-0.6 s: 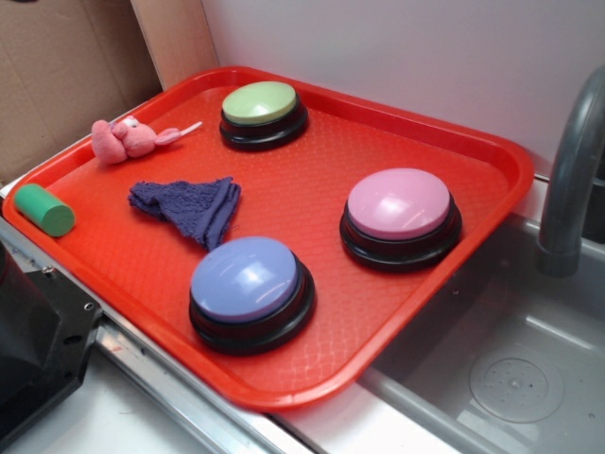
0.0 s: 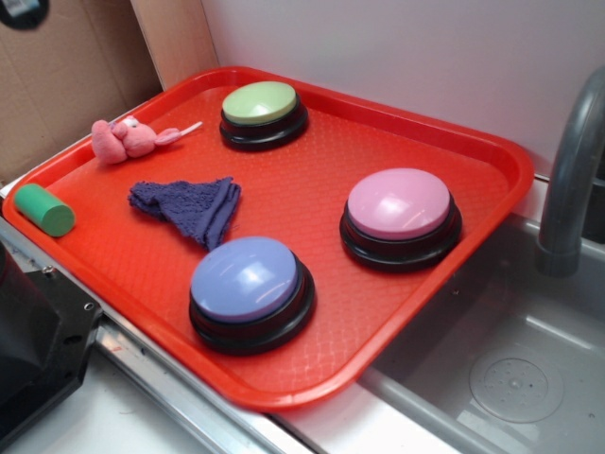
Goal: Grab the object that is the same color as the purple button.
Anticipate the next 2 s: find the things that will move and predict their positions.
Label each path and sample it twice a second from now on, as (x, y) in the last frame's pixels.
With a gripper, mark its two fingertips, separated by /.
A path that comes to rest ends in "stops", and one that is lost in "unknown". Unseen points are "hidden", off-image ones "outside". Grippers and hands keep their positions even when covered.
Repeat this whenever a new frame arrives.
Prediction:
dark purple cloth: (192, 206) (192, 206) (192, 206) (205, 204) (216, 198)
robot's right gripper: (3, 1)/(38, 23) (74, 62)/(66, 107) (168, 147)/(151, 194) (192, 190)/(170, 234) (185, 198)/(173, 230)

